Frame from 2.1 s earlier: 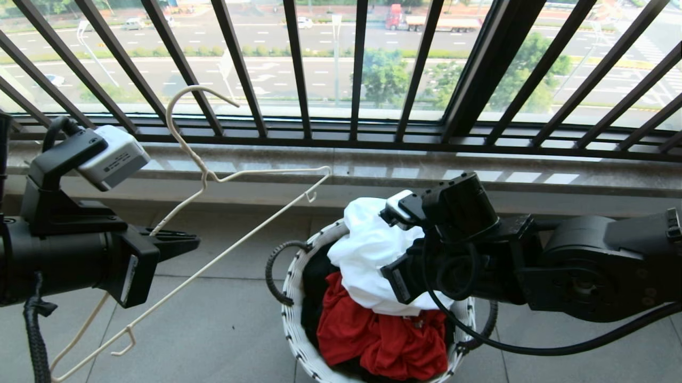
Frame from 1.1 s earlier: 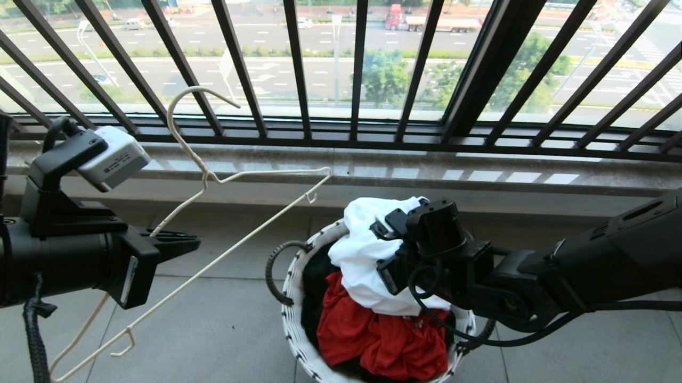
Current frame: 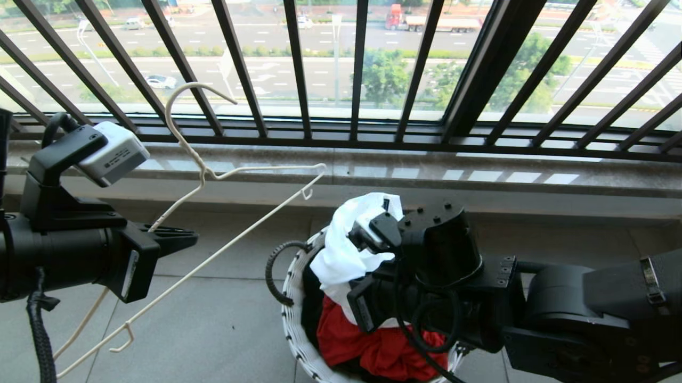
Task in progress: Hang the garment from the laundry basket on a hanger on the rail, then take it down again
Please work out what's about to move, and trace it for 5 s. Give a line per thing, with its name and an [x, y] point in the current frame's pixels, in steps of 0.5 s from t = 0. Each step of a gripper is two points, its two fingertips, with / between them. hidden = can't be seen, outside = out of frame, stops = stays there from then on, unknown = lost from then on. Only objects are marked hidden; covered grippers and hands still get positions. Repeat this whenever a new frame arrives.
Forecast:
cream wire hanger: [189, 222] [189, 223] [188, 223] [188, 222] [176, 210] [175, 209] [178, 213] [178, 213] [179, 214] [177, 212] [172, 208]
white T-shirt: [375, 263] [375, 276] [376, 282] [376, 287] [376, 289] [376, 289] [376, 289] [378, 290] stops
robot's left gripper: [193, 234]/[197, 236] [194, 234]/[198, 237] [194, 234]/[198, 237] [193, 234]/[197, 236] [180, 225]/[184, 227] stops
robot's right gripper: [347, 285]/[348, 284] [354, 346]/[355, 344] [353, 377]/[373, 344] [363, 380]/[393, 327] [342, 310]/[382, 269] [348, 276]/[389, 246] [356, 273]/[378, 257] [379, 278]/[380, 277] [399, 291]/[400, 290] [444, 326]/[444, 324] [435, 342]/[440, 330]

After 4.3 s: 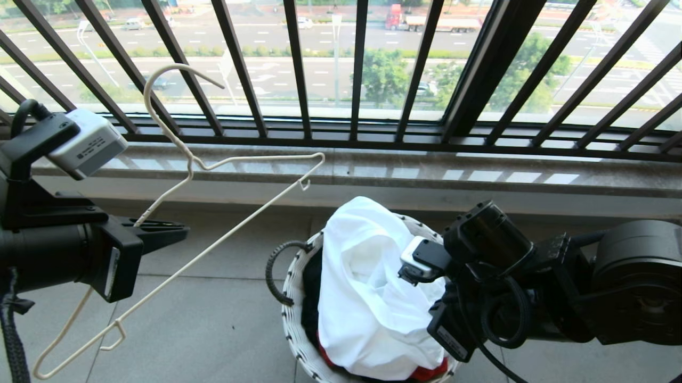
cream wire hanger: [179, 214] [174, 209] [169, 204] [164, 200] [157, 197] [153, 206] [149, 204] [152, 211] [153, 212] [156, 213] [155, 225]
robot's left gripper: [184, 227]/[188, 230] [184, 228]/[188, 231] [177, 224]/[181, 226] [167, 219]/[171, 222] [161, 217]/[165, 220] [156, 222]/[160, 225] [152, 223]/[157, 227] [154, 229]/[158, 232] stops
robot's right gripper: [433, 317]/[434, 316] [441, 333]/[442, 332] [427, 356]/[443, 318] [420, 320]/[449, 268] [420, 274]/[425, 265] [407, 270]/[415, 257] [381, 279]/[400, 239] [373, 264]/[393, 217] [378, 243]/[400, 197] [377, 230]/[403, 187] [371, 222]/[396, 185]

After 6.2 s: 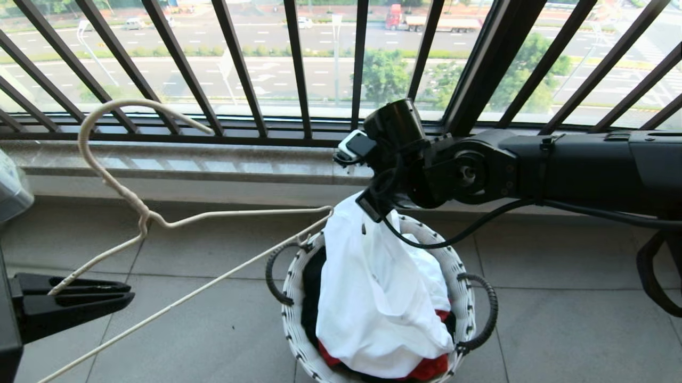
cream wire hanger: [147, 274] [139, 288] [126, 287] [123, 260] [137, 253] [126, 251] [107, 266] [100, 274] [106, 279] [114, 283] [132, 288]
white T-shirt: [382, 289] [380, 283] [377, 273] [376, 252] [375, 238] [377, 234] [378, 234] [380, 234] [379, 241] [378, 248] [377, 256]
robot's left gripper: [126, 291]/[129, 296] [113, 303]/[116, 309] [104, 303]/[106, 310] [111, 280]/[114, 286] [128, 280]/[131, 286] [118, 280]/[121, 287] [98, 303]/[99, 312] [94, 312]/[94, 321] [109, 299]/[110, 307] [108, 301]/[109, 309] [116, 315]/[118, 324]
robot's right gripper: [374, 194]/[375, 193] [369, 181]/[370, 180] [360, 162]/[361, 161] [362, 124]/[363, 123] [359, 104]/[360, 104] [374, 103]/[376, 102] [388, 94]/[389, 94] [401, 106]/[403, 106] [392, 125]/[394, 125] [386, 142]/[388, 141] [406, 137]/[407, 137]

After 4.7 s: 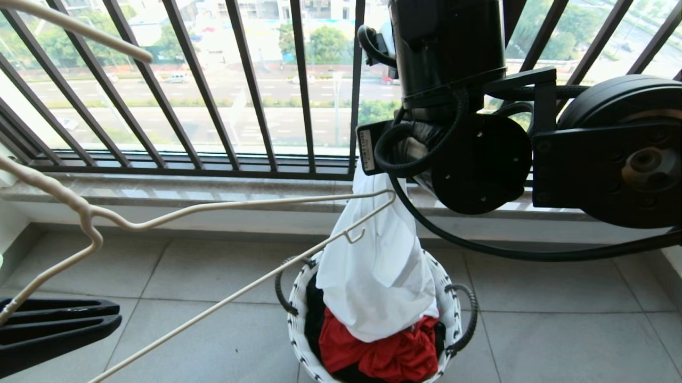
cream wire hanger: [117, 285] [145, 291] [172, 297] [181, 303] [189, 296] [211, 282] [227, 272] [237, 253] [240, 239] [242, 228] [249, 226]
white T-shirt: [377, 251] [378, 261] [378, 271] [381, 275] [384, 271] [384, 270] [384, 268] [384, 265] [382, 260] [379, 256] [379, 253]
robot's left gripper: [111, 312]/[112, 320] [130, 319]/[132, 327] [154, 322]/[157, 329] [160, 324]/[162, 331] [165, 319]/[168, 326] [192, 290]/[196, 296] [202, 291]/[205, 297] [224, 258]/[228, 262] [227, 243]/[231, 247] [235, 235]/[239, 238] [243, 238]/[248, 241]
robot's right gripper: [392, 137]/[393, 136] [409, 159]/[410, 159] [402, 186]/[404, 185] [404, 179]/[406, 179] [407, 170]/[408, 170] [402, 167]/[403, 167] [401, 165]/[402, 165] [395, 155]/[396, 155] [390, 150]/[391, 151] [385, 146]/[386, 147] [389, 137]/[390, 137]

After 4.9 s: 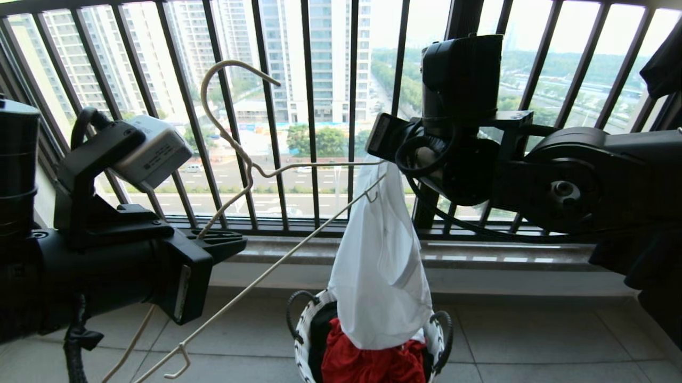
cream wire hanger: [248, 227] [251, 225] [256, 224] [272, 229] [279, 223] [284, 219] [281, 225] [280, 232] [281, 231] [288, 234] [298, 255]
robot's left gripper: [242, 236]/[247, 238] [247, 237]/[252, 239] [257, 235]/[261, 237] [279, 244]/[283, 246] [286, 223]/[291, 224] [285, 220]/[290, 220] [273, 220]/[278, 221] [269, 228]/[274, 229] [268, 222]/[272, 223] [272, 228]/[277, 229] [288, 248]/[293, 249]
robot's right gripper: [389, 139]/[390, 139] [389, 139]/[390, 140] [389, 138]/[390, 139] [394, 136]/[395, 137] [394, 139]/[395, 139] [395, 136]/[396, 137] [396, 136]/[397, 136] [403, 132]/[404, 133] [399, 138]/[400, 138] [383, 149]/[384, 150] [382, 149]/[383, 149]

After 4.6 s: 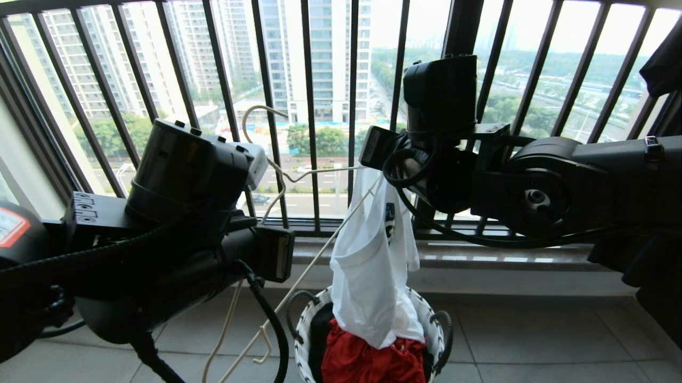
cream wire hanger: [290, 237] [300, 257] [310, 251] [301, 233] [296, 217] [297, 200] [295, 189] [285, 177] [280, 169] [275, 161] [269, 150]
white T-shirt: [376, 253] [373, 255] [369, 257] [362, 255] [350, 255] [345, 251] [343, 245] [337, 234] [333, 228] [329, 222] [325, 214]
robot's left gripper: [276, 233]/[281, 234] [290, 246]/[295, 248] [299, 240]/[303, 240] [288, 223]/[292, 223] [284, 209]/[288, 209] [288, 194]/[292, 194] [292, 184]/[296, 183] [281, 176]/[285, 175] [278, 169]/[282, 169] [274, 163]/[278, 162] [271, 154]/[276, 153]
robot's right gripper: [383, 149]/[384, 150] [380, 150]/[381, 151] [363, 153]/[365, 153] [347, 150]/[349, 150] [323, 150]/[324, 150] [300, 150]/[301, 150] [290, 150]/[291, 150] [290, 161]/[291, 160] [285, 166]/[287, 166] [292, 158]/[294, 157] [278, 159]/[312, 148]

